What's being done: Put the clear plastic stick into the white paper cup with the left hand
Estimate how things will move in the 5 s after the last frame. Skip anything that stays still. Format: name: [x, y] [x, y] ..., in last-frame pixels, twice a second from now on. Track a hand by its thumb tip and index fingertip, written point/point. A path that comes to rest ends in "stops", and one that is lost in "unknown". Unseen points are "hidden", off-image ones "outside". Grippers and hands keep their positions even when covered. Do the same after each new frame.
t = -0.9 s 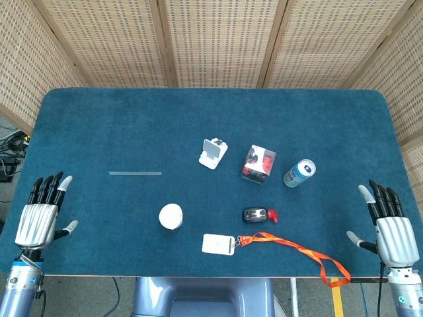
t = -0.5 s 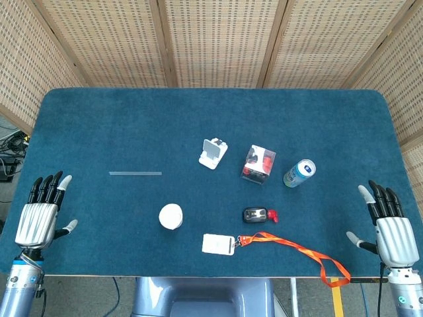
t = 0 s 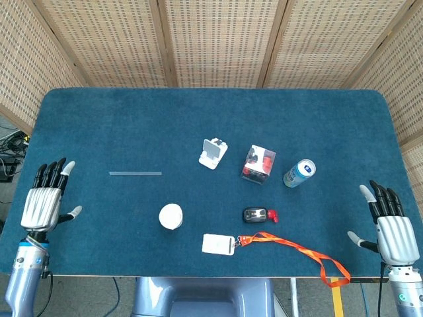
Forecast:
clear plastic stick: [135, 174] [135, 174] [135, 174] [135, 174] [135, 174] [135, 174] [136, 172] [161, 171] [176, 199] [179, 213] [176, 213]
left robot hand: [81, 207]/[74, 162] [106, 171]/[108, 154] [133, 166]/[136, 155] [135, 174]/[138, 166] [136, 176]/[139, 169] [137, 176]/[139, 170] [138, 175]/[140, 170] [163, 174]/[165, 168] [176, 202]/[179, 196] [179, 216]/[182, 210] [173, 217]/[177, 211]
right robot hand: [349, 232]/[361, 186] [352, 229]/[366, 182] [355, 227]/[371, 180] [357, 226]/[374, 180] [357, 226]/[375, 179] [358, 225]/[376, 179] [357, 226]/[375, 179] [358, 226]/[376, 179] stops

